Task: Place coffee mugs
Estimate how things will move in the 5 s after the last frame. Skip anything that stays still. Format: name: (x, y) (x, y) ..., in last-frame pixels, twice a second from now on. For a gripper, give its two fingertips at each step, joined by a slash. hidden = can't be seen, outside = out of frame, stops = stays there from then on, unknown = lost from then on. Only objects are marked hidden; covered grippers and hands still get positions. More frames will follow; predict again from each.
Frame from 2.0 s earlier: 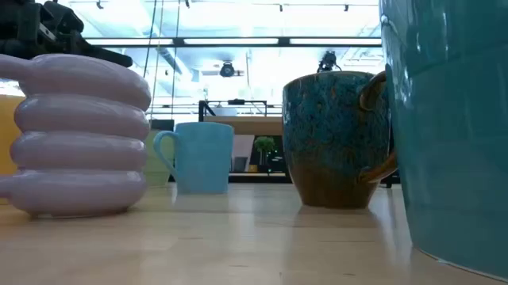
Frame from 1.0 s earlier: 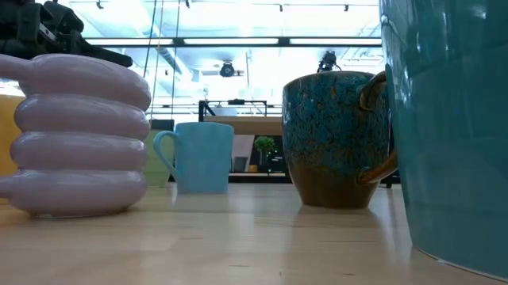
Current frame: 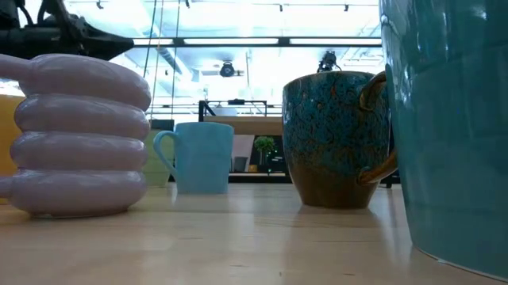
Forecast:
robot's left gripper: (134, 45)/(134, 44) (125, 24)/(124, 22) (122, 30)/(122, 29) (116, 4)/(115, 3) (124, 10)/outside (131, 11)/outside outside outside (134, 0)/outside stops
robot's right gripper: (401, 82)/(391, 97) (393, 26)/(383, 46) (390, 2)/(380, 23) outside/(336, 19) (305, 26)/(309, 44) (309, 42)/(317, 58) outside/(427, 22) outside outside outside outside

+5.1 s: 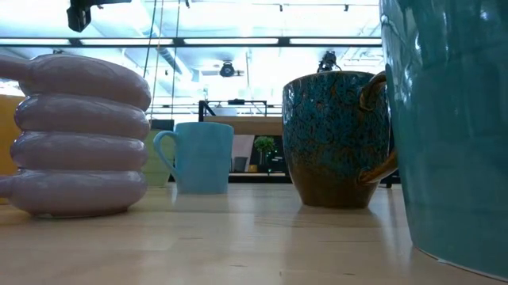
blue and white leaf-patterned mug: hidden hidden hidden hidden (356, 43) (338, 61) (336, 93) hidden hidden hidden hidden
robot's left gripper: (133, 1)/outside (133, 1)/outside (133, 1)/outside outside outside outside (170, 8)/outside stops
robot's right gripper: outside outside outside (440, 33)/(436, 35) (372, 20)/(370, 22) (345, 47)/(344, 48) (344, 74)/(343, 74) (347, 86)/(346, 86) (349, 86)/(345, 88) (354, 73)/(350, 73) (349, 59)/(348, 62)

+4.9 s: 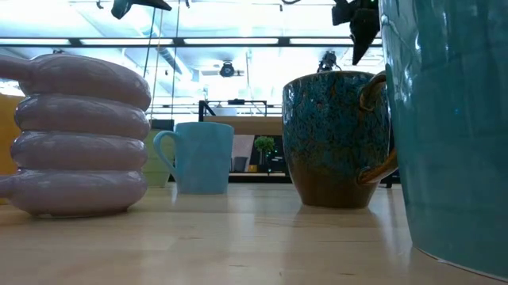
robot's right gripper: (353, 62)/(352, 64) (325, 68)/(328, 70) (330, 79)/(333, 81) (334, 87)/(334, 88) (336, 87)/(336, 88) (342, 91)/(342, 91) (344, 91)/(343, 92) (343, 91)/(342, 92) (342, 91)/(341, 92) (345, 93)/(344, 94) (344, 85)/(343, 85)

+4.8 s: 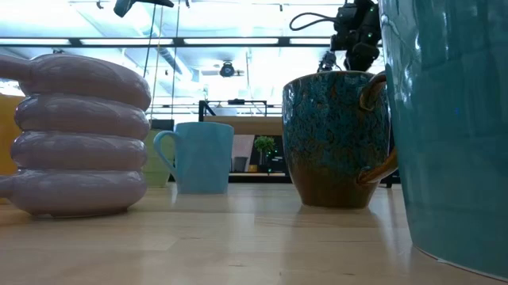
robot's left gripper: (175, 6)/outside (175, 6)/outside outside (179, 7)/outside (182, 7)/outside outside outside outside stops
robot's right gripper: (345, 88)/(344, 89) (346, 84)/(344, 84) (340, 66)/(339, 67) (321, 42)/(321, 48) (319, 30)/(321, 39) (340, 43)/(334, 52) (365, 80)/(348, 89) (358, 121)/(341, 125) (356, 144)/(351, 145) (355, 119)/(353, 121) (348, 68)/(348, 70)

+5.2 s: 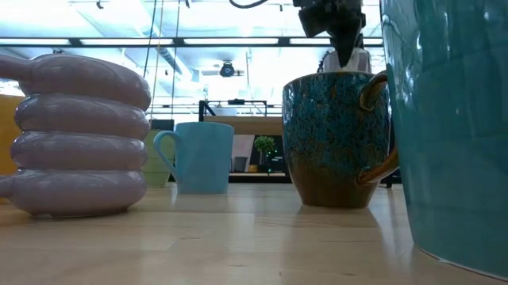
off-white mug: (347, 77) (349, 77) (353, 81) (358, 87) (359, 89) stops
robot's right gripper: (343, 65)/(344, 67) (344, 69)/(345, 70) (349, 71)/(349, 72) (356, 81)/(356, 82) (356, 81)/(356, 82) (356, 81)/(356, 83) (356, 81)/(356, 83) (352, 77)/(353, 79) (340, 55)/(342, 57) (345, 58)/(345, 62) (353, 70)/(351, 74)

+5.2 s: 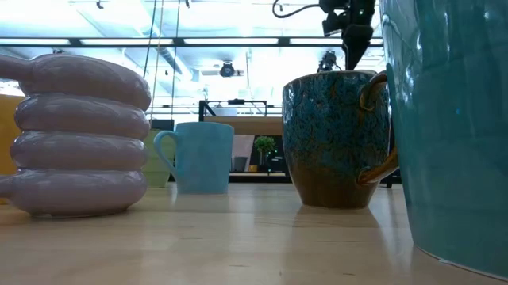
robot's right gripper: (349, 73)/(347, 73) (347, 71)/(343, 75) (351, 84)/(344, 86) (355, 97)/(347, 99) (353, 100)/(345, 101) stops

